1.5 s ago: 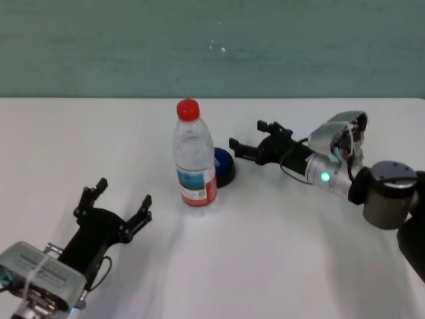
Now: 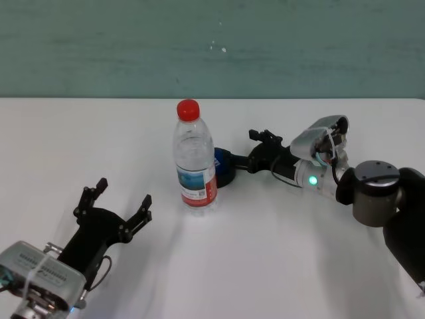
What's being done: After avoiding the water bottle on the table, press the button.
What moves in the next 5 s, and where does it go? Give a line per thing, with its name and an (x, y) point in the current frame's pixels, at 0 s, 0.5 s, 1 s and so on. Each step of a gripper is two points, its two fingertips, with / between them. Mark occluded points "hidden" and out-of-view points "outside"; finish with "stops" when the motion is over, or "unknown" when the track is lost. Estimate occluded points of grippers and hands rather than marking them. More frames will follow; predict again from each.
robot's right gripper: (220, 145)/(246, 128) (213, 139)/(239, 121) (206, 137)/(231, 119) (205, 142)/(230, 124) (207, 148)/(232, 131) (207, 145)/(232, 127) (206, 133)/(233, 113) (217, 125)/(245, 106) (238, 127)/(268, 108) (255, 136)/(287, 115) (268, 141)/(305, 122)

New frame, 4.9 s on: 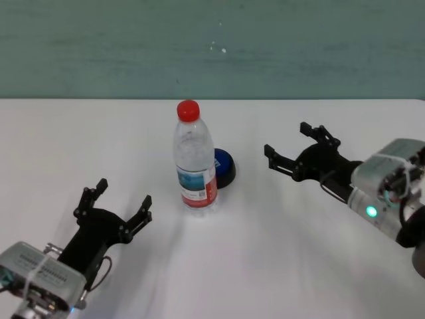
robot's right gripper: (265, 140)/(300, 120) (281, 147)/(320, 131) (287, 153)/(327, 138) (290, 153)/(331, 138) (288, 160)/(329, 144) (272, 172)/(312, 155) (270, 174)/(310, 159) (274, 170)/(314, 156) stops

